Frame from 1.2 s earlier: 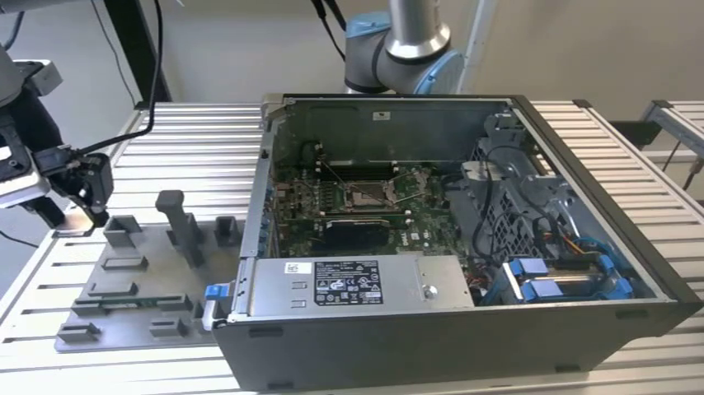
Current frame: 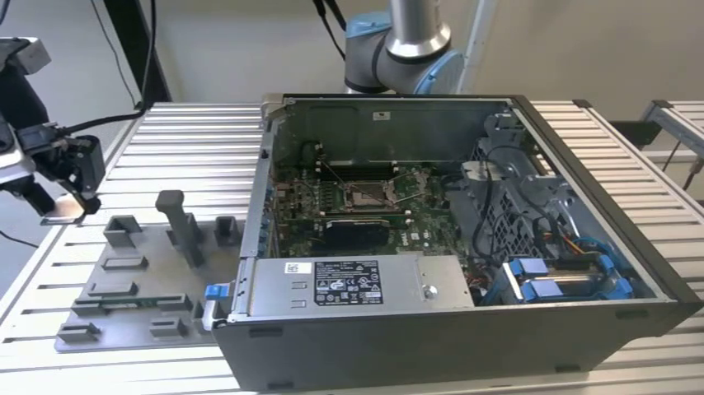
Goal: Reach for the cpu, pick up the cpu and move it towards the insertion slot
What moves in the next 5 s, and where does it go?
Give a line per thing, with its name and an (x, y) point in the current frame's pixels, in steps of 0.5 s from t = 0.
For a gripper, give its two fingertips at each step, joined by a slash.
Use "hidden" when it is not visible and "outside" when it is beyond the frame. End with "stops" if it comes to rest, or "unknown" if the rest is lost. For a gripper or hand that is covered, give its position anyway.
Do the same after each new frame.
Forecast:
square silver CPU chip: (65, 210) (61, 205) (57, 200) (54, 195) (50, 190) (47, 186) (45, 183) stops
gripper: (70, 206)/(70, 206) (67, 201)/(67, 201) (63, 196)/(63, 196) (60, 191)/(60, 191) (58, 187)/(58, 187) (55, 183)/(55, 183) (52, 179)/(52, 179) stops

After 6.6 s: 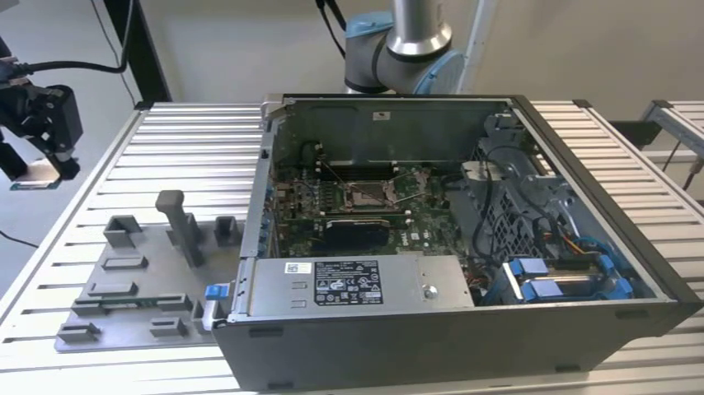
square silver CPU chip: (37, 174) (37, 172) (40, 172) (49, 171) (60, 171) (72, 171) (83, 170) (94, 170) (105, 169) (114, 169) (129, 169)
gripper: (48, 172)/(48, 172) (47, 170)/(47, 170) (50, 170)/(50, 170) (60, 170)/(60, 170) (71, 170)/(71, 170) (82, 170)/(82, 170) (94, 170)/(94, 170) (106, 170)/(106, 170) (116, 170)/(116, 170) (125, 170)/(125, 170) (143, 171)/(143, 171)

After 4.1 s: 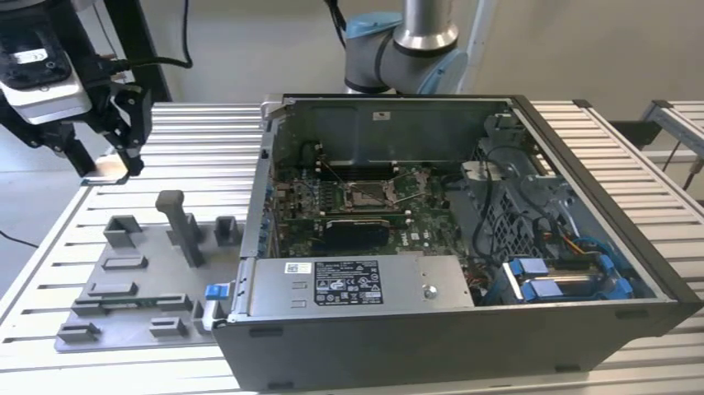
square silver CPU chip: (107, 169) (117, 169) (132, 169) (144, 168) (154, 168) (166, 168) (181, 167) (201, 167) (220, 166) (239, 166) (254, 165)
gripper: (117, 170)/(117, 170) (127, 170)/(127, 170) (145, 171)/(145, 171) (154, 171)/(154, 171) (164, 171)/(164, 171) (175, 171)/(175, 171) (192, 171)/(192, 171) (211, 171)/(211, 171) (231, 171)/(231, 171) (248, 171)/(248, 171) (261, 171)/(261, 171)

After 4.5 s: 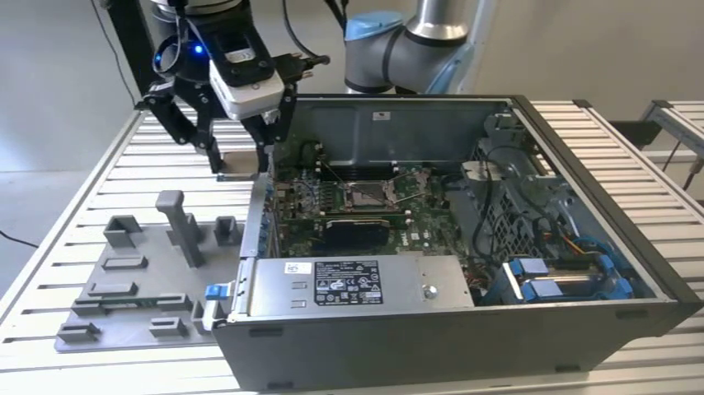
square silver CPU chip: (239, 166) (254, 165) (269, 165) (286, 164) (304, 163) (319, 163) (346, 163) (363, 163) (375, 163) (384, 162) (381, 155)
gripper: (248, 171)/(248, 171) (261, 171)/(261, 171) (277, 171)/(277, 171) (292, 171)/(292, 171) (308, 171)/(308, 171) (328, 171)/(328, 171) (347, 171)/(347, 171) (366, 171)/(366, 171) (383, 171)/(383, 171) (385, 171)/(385, 171) (383, 162)/(383, 162)

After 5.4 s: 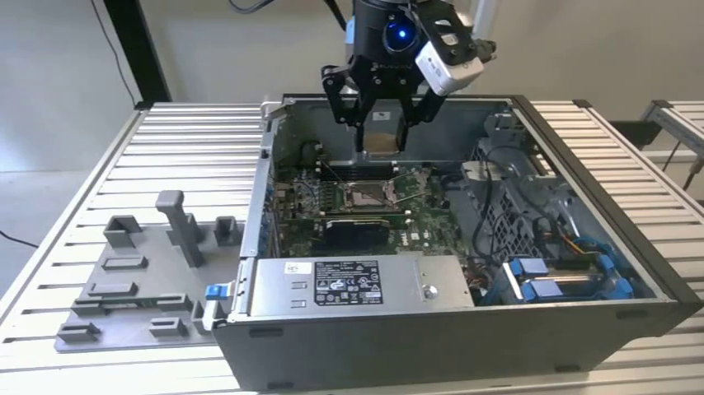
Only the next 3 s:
square silver CPU chip: (380, 146) (380, 138) (379, 132) (378, 127) (377, 121) (376, 116) (375, 113)
gripper: (381, 153)/(381, 153) (381, 144)/(381, 144) (381, 142)/(381, 142) (380, 138)/(380, 138) (378, 131)/(378, 131) (376, 124)/(376, 124) (375, 118)/(375, 118)

